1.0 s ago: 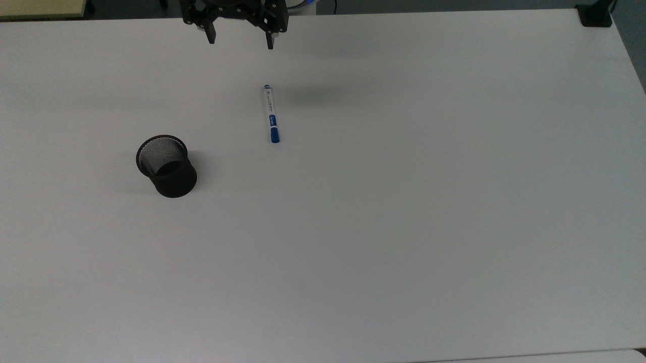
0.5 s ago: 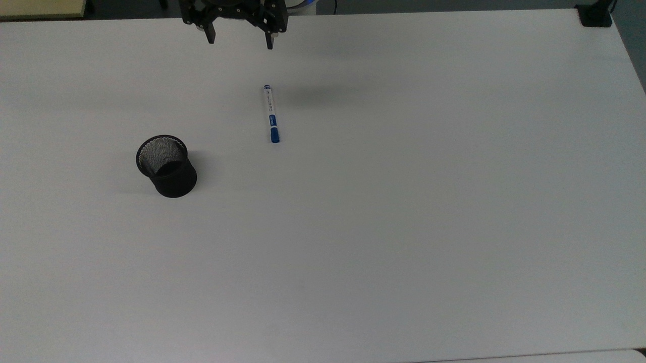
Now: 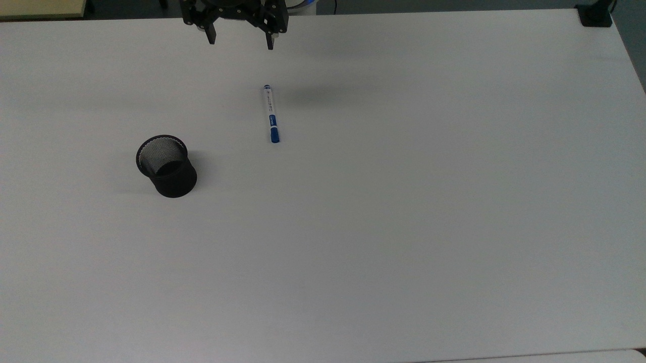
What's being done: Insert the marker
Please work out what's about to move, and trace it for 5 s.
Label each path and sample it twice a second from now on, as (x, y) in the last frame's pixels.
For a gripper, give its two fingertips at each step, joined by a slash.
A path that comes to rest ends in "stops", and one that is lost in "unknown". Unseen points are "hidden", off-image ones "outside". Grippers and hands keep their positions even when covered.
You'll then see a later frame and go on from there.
blue and white marker: (272, 114) (272, 114) (272, 114) (272, 114) (276, 114) (275, 115) (221, 117) (148, 136) (136, 153) (153, 163) (160, 167)
gripper: (216, 41)/(269, 46) (236, 68)/(283, 72) (249, 102)/(286, 103) (262, 121)/(288, 121) (274, 127)/(283, 127) (274, 128)/(281, 128) (210, 131)/(219, 132) (128, 141)/(138, 144) (120, 163)/(129, 166) (132, 176)/(142, 179) (122, 168)/(156, 179)

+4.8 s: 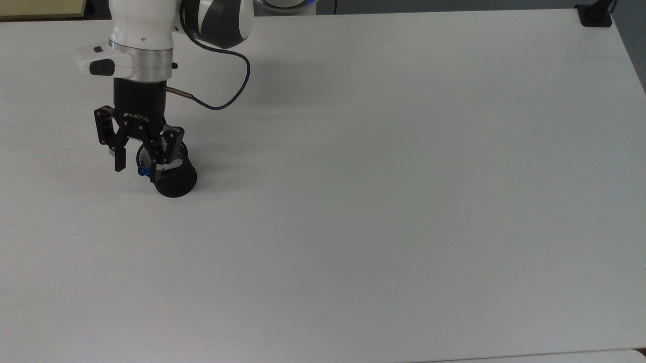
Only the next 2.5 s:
gripper: (124, 171)/(153, 180) (123, 163)/(157, 174) (128, 138)/(164, 150) (188, 78)/(239, 87) (232, 50)/(285, 55) (229, 49)/(283, 56)

